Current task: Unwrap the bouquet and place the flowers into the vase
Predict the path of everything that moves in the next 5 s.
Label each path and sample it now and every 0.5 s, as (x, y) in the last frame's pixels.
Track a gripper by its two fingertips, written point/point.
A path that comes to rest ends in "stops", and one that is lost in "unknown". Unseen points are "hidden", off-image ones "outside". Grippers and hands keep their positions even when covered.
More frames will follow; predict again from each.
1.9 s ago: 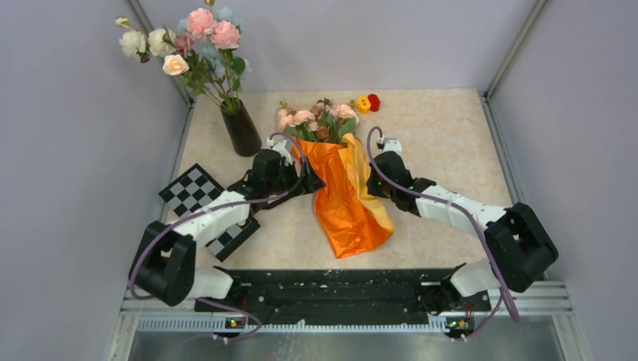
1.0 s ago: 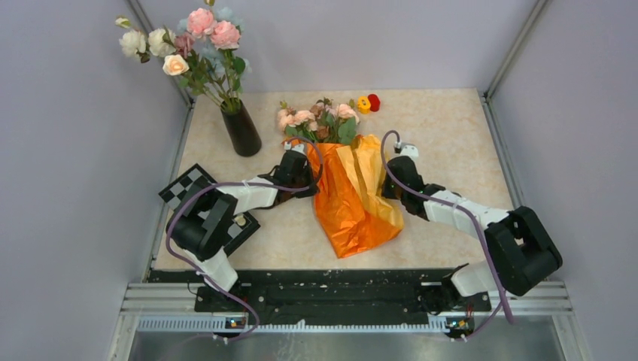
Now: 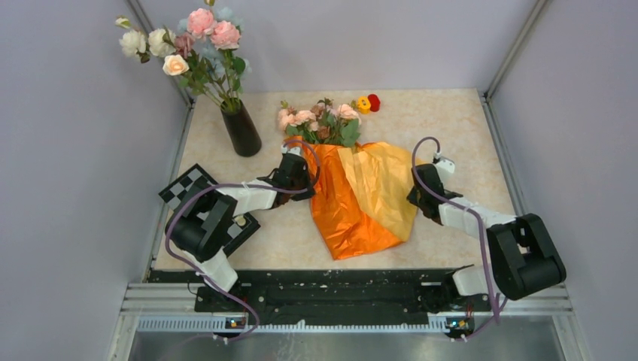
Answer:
robot's right gripper: (415, 194)/(416, 195) (417, 162)/(436, 170) (410, 161)/(427, 168) (402, 163)/(417, 167) (418, 166)/(418, 166) (426, 168)/(426, 168) (431, 167)/(438, 170) (424, 168)/(437, 172) (419, 168)/(433, 170) (420, 168)/(424, 169) (429, 168)/(429, 168)

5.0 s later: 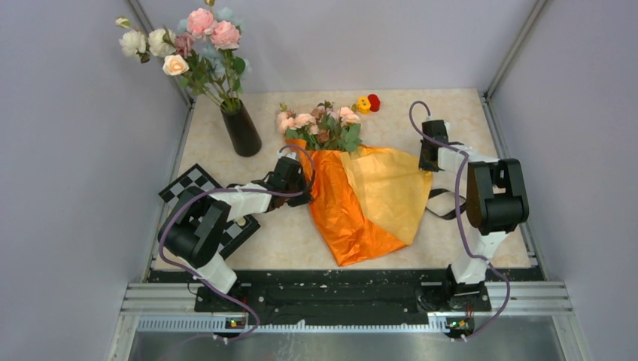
orange and yellow wrapping paper: (367, 201) (367, 201) (367, 201) (367, 201) (367, 201) (367, 201) (366, 201) (358, 201) (345, 204) (338, 206) (335, 207)
robot's left gripper: (312, 199)/(312, 199) (313, 199)/(313, 199) (296, 185)/(315, 181) (316, 174)/(336, 169) (343, 171)/(358, 167) (352, 169)/(354, 169) (334, 172)/(334, 172) (289, 190)/(289, 190) (259, 204)/(259, 204) (247, 215)/(247, 215) (243, 225)/(243, 225)
robot's right gripper: (429, 169)/(429, 169) (430, 169)/(430, 169) (428, 158)/(445, 161) (416, 157)/(433, 160) (403, 171)/(418, 174) (399, 174)/(413, 176) (395, 178)/(408, 182) (394, 186)/(406, 190) (393, 183)/(406, 187) (396, 181)/(409, 185) (397, 180)/(411, 185)

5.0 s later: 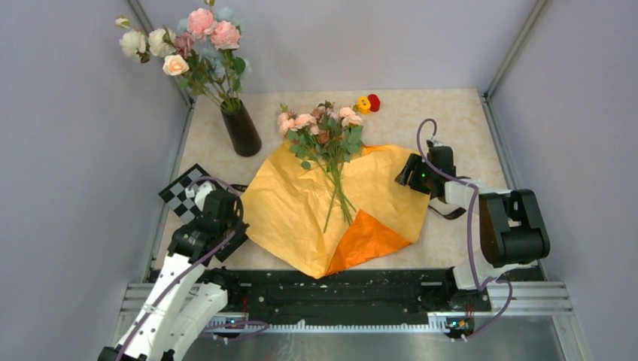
orange and yellow wrapping paper: (335, 207) (334, 208) (334, 208) (334, 208) (336, 207) (337, 198) stops
robot's left gripper: (242, 226)/(242, 226) (230, 228)/(246, 216) (270, 191)/(292, 179) (293, 192)/(312, 182) (292, 204)/(312, 193) (293, 196)/(313, 185) (289, 192)/(310, 184) (302, 186)/(325, 186) (339, 219)/(355, 225) (357, 232)/(365, 237) (365, 248)/(372, 254)
robot's right gripper: (397, 180)/(411, 185) (400, 182)/(415, 187) (422, 177)/(441, 185) (420, 195)/(433, 202) (421, 195)/(425, 197) (421, 184)/(421, 185) (418, 178)/(421, 179) (425, 173)/(438, 179) (397, 174)/(408, 178) (377, 183)/(386, 185) (366, 201)/(375, 203)

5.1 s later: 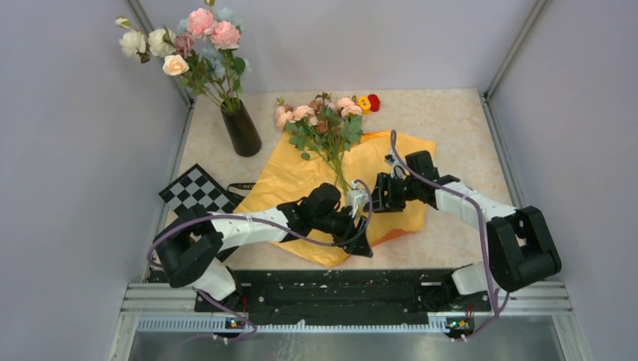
robot's left gripper: (364, 246)/(373, 255) (340, 228)/(359, 237) (314, 226)/(337, 228) (294, 236)/(316, 231) (292, 235)/(314, 230) (289, 237)/(313, 231) (278, 198)/(304, 194) (244, 178)/(272, 175) (238, 180)/(267, 178) stops
robot's right gripper: (364, 209)/(373, 211) (368, 242)/(377, 244) (376, 258)/(387, 260) (383, 261)/(395, 265) (381, 246)/(393, 248) (385, 250)/(396, 253) (372, 219)/(382, 221) (343, 173)/(349, 173) (334, 185)/(338, 184) (337, 180)/(341, 179) (338, 180)/(342, 180)

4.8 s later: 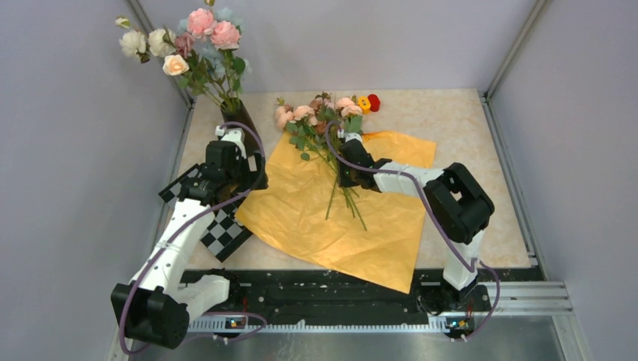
brown rose stem: (327, 138) (327, 138) (327, 138) (327, 136) (327, 135) (327, 132) (320, 114) (303, 114) (298, 116) (297, 116) (293, 110)
robot's left gripper: (237, 181)/(266, 178) (237, 181)/(266, 178) (237, 181)/(266, 178) (238, 181)/(267, 178) (238, 181)/(266, 178) (239, 178)/(267, 175) (282, 158)/(298, 156) (316, 156)/(325, 157) (312, 149)/(315, 150) (313, 150)/(314, 150) (308, 147)/(308, 147)
robot's right gripper: (338, 181)/(342, 180) (338, 176)/(341, 175) (337, 177)/(340, 177) (337, 178)/(338, 178) (336, 178)/(336, 178) (333, 171)/(334, 171) (333, 160)/(334, 159) (318, 177)/(318, 177) (317, 180)/(317, 180) (317, 183)/(317, 182) (317, 188)/(327, 175)

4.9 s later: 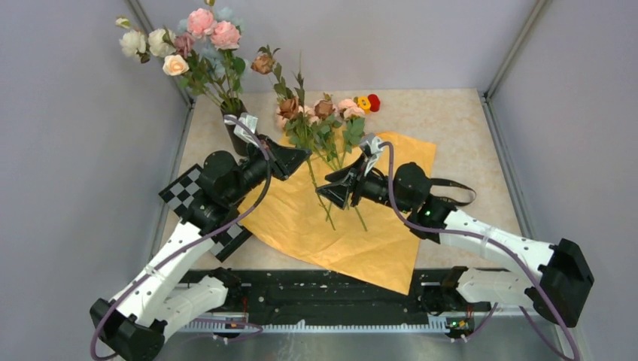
brown rose stem: (297, 116) (266, 75) (235, 42) (216, 24) (220, 31) (224, 43) (224, 54) (222, 61) (222, 66) (222, 69) (222, 73)
robot's left gripper: (310, 150)/(310, 150) (274, 99)/(274, 99) (238, 49)/(238, 49) (215, 35)/(215, 35) (224, 42)/(224, 42) (228, 55)/(228, 55) (233, 74)/(233, 74) (235, 84)/(235, 84) (236, 90)/(236, 90) (236, 97)/(239, 98) (231, 101)/(245, 102)
robot's right gripper: (316, 188)/(324, 177) (331, 184)/(350, 170) (348, 174)/(372, 164) (355, 169)/(379, 162) (356, 168)/(380, 161) (358, 167)/(382, 159) (360, 167)/(383, 159) stops

